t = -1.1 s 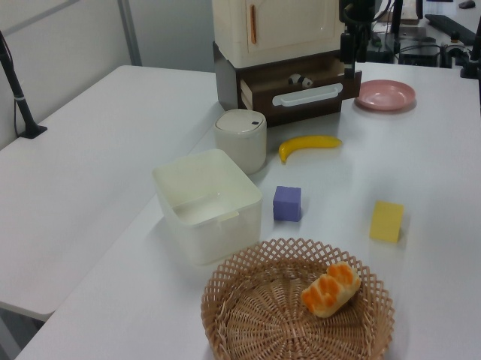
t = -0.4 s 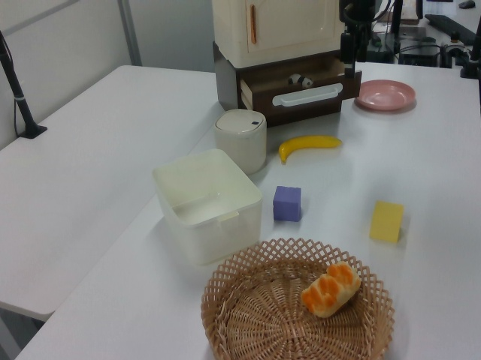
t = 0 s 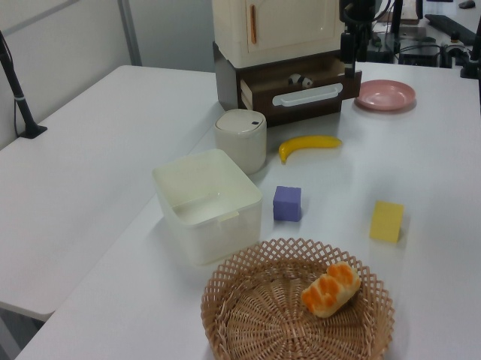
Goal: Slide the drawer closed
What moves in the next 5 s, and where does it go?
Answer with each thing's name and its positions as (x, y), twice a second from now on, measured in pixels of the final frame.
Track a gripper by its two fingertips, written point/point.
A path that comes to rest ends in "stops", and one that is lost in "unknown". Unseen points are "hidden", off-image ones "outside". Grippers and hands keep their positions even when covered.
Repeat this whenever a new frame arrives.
brown drawer with white handle: (301, 87) (301, 87) (301, 87) (301, 87) (301, 87) (301, 87) (301, 87) (297, 84) (291, 76) (288, 73) (288, 73)
gripper: (361, 64)/(350, 78) (361, 63)/(350, 78) (366, 65)/(345, 79) (369, 74)/(337, 84) (359, 106)/(327, 117) (336, 119)/(306, 125) (322, 104)/(293, 105) (318, 101)/(289, 103) (310, 86)/(283, 86) (309, 80)/(282, 81) (308, 73)/(282, 74)

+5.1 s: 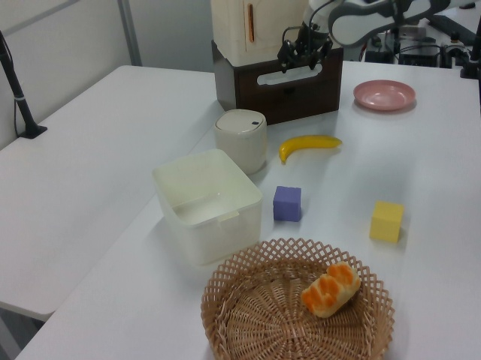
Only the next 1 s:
gripper: (309, 69)/(283, 72) (331, 77)/(308, 88) (349, 74)/(333, 89)

